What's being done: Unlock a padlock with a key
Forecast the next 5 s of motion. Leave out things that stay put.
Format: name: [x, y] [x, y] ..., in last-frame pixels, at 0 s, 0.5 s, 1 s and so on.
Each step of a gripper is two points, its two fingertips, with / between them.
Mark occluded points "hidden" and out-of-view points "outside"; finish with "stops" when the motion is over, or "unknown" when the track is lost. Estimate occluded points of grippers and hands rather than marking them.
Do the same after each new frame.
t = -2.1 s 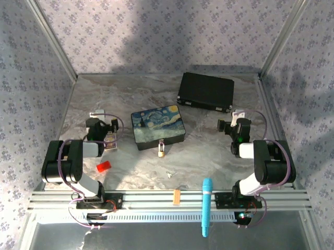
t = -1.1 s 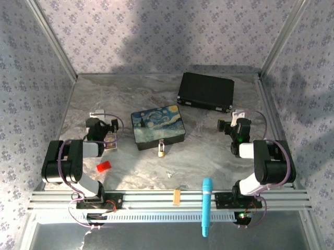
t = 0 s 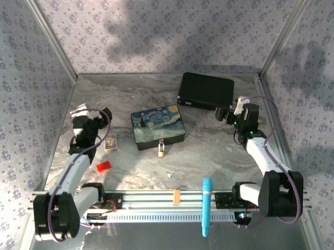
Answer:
robot's left gripper: [87, 116]/[103, 108] [121, 141]/[134, 134] [138, 155]/[150, 149] [139, 155]/[151, 149] [140, 155]/[151, 148] [151, 155]/[158, 150] [155, 159]/[158, 145] [156, 152]/[154, 139] [152, 145]/[150, 140] [151, 150]/[151, 142] [158, 153]/[160, 143]
robot's right gripper: [221, 108]/[238, 111] [183, 145]/[197, 142] [170, 171]/[179, 168] [167, 174]/[172, 172] [167, 173]/[168, 173] [172, 163]/[172, 163] [165, 147]/[165, 147] [153, 148]/[154, 148] [152, 150]/[152, 150] [154, 151]/[154, 151] [162, 148]/[162, 148]

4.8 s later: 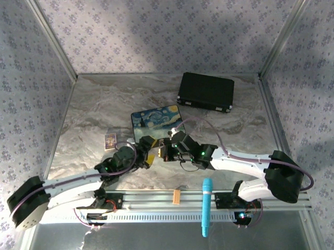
robot's left gripper: [154, 153]/[155, 138] [160, 151]/[161, 147] [164, 151]/[165, 149] [158, 154]/[160, 146] [155, 151]/[156, 142] [160, 151]/[160, 137] [163, 146]/[162, 137] [161, 144]/[161, 142] [159, 144]/[159, 144] [160, 137]/[160, 136] [159, 130]/[159, 130]
robot's right gripper: [161, 150]/[161, 150] [166, 145]/[167, 145] [168, 143]/[168, 143] [168, 141]/[168, 141] [168, 142]/[168, 143] [163, 143]/[163, 143] [160, 146]/[160, 146] [162, 146]/[163, 146] [163, 146]/[163, 146] [163, 138]/[171, 141] [159, 136]/[161, 136]

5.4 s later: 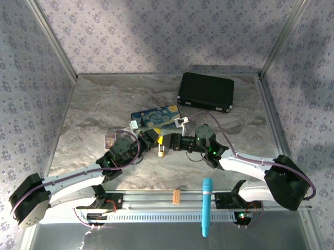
small silver key: hidden hidden hidden hidden [176, 152] [177, 152] [176, 153] [174, 154] [171, 155] [169, 155] [168, 154]
robot's left gripper: [158, 129]/[158, 129] [157, 132]/[159, 127] [149, 137]/[158, 131] [151, 147]/[161, 144] [156, 150]/[165, 149] [162, 151]/[166, 151] [162, 151]/[164, 150] [164, 149]/[165, 148] stops
robot's right gripper: [158, 137]/[159, 137] [159, 138]/[159, 139] [167, 144]/[167, 144] [176, 148]/[176, 148] [179, 151]/[179, 151] [179, 153]/[179, 153] [178, 153]/[179, 153] [172, 156]/[172, 156] stops

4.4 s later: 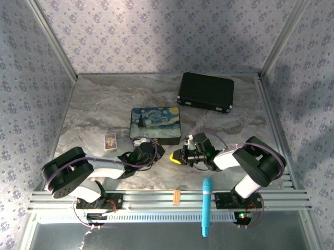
brass padlock: [159, 147] [161, 147] [162, 146] [162, 146] [163, 146] [165, 145] stops
robot's right gripper: [171, 156]/[171, 156] [169, 155]/[169, 155] [170, 154]/[170, 154] [170, 153]/[170, 153] [169, 154]/[169, 154] [171, 153]/[171, 153] [172, 154]/[172, 154] [172, 153]/[172, 153] [172, 152]/[172, 152] [172, 151]/[172, 151] [172, 149]/[172, 149]

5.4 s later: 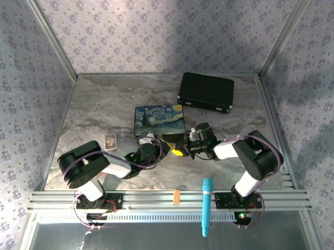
small silver key: [172, 149] [172, 151] [172, 154] [171, 155] [171, 155] [171, 155] [171, 154] [171, 154] [172, 155] [172, 155] [170, 158]
robot's left gripper: [170, 146]/[170, 145] [171, 146]/[171, 145] [170, 151]/[171, 150] [169, 151]/[169, 150] [168, 151]/[169, 150] [167, 152]/[168, 151] [168, 150]/[169, 149] [168, 151]/[168, 151] [167, 151]/[168, 150] [170, 153]/[171, 152] [167, 154]/[168, 153]
robot's right gripper: [172, 148]/[172, 148] [174, 146]/[177, 150] [179, 152]/[188, 152] [174, 156]/[181, 149] [172, 157]/[176, 151] [170, 154]/[172, 152] [171, 152]/[172, 152] [171, 153]/[171, 153] [171, 153]/[171, 152] [176, 152]/[186, 146] [180, 127]/[197, 127]

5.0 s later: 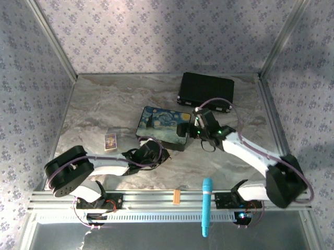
Starry Night tin box: [163, 129] [159, 127] [156, 126] [157, 125] [158, 124] [159, 122] [160, 122] [162, 122] [164, 121] stops
small silver key: [170, 158] [165, 158] hidden hidden hidden hidden hidden hidden hidden [150, 150] hidden
robot's left gripper: [167, 153]/[168, 153] [155, 153]/[156, 152] [150, 150]/[152, 150] [150, 149]/[153, 149] [147, 148]/[149, 148] [146, 149]/[149, 150] [148, 149]/[151, 150] [151, 148]/[159, 150] [133, 130]/[152, 128] [122, 129]/[137, 121] [123, 131]/[138, 123]
robot's right gripper: [181, 127]/[198, 128] [175, 127]/[189, 128] [172, 128]/[186, 129] [173, 127]/[186, 128] [173, 126]/[187, 128] [174, 126]/[188, 127] [176, 125]/[190, 126] [179, 122]/[193, 124] [180, 120]/[197, 119] [154, 143]/[168, 137] [150, 141]/[160, 138]

